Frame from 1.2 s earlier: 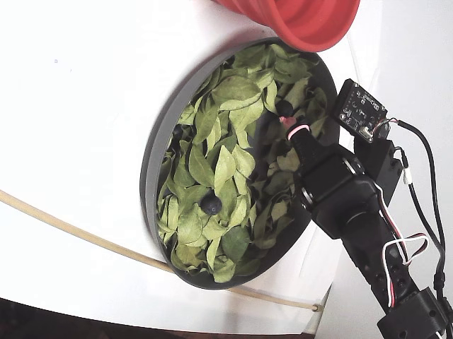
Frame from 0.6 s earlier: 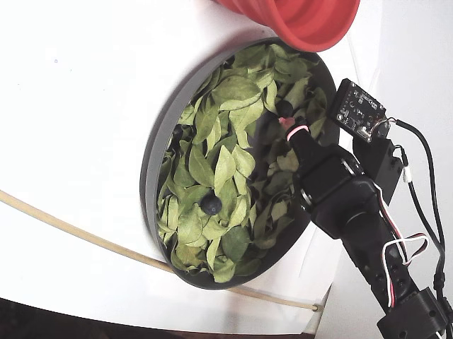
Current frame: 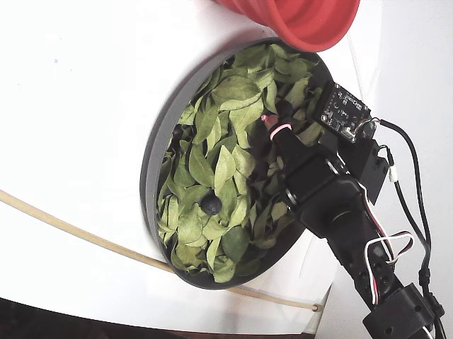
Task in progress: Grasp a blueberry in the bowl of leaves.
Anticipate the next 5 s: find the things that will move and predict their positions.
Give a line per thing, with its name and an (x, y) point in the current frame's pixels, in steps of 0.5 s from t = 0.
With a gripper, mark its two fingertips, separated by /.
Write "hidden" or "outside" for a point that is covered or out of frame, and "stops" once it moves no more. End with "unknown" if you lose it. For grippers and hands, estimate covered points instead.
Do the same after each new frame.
black gripper with pink tips: (263, 117)/(269, 119) (266, 110)/(272, 112) (269, 104)/(276, 105) (272, 97)/(279, 99) (271, 98)/(279, 100) (271, 99)/(279, 101) (271, 101)/(278, 102) (270, 103)/(279, 104) (272, 101)/(280, 102) (274, 97)/(282, 99) (273, 97)/(280, 100)

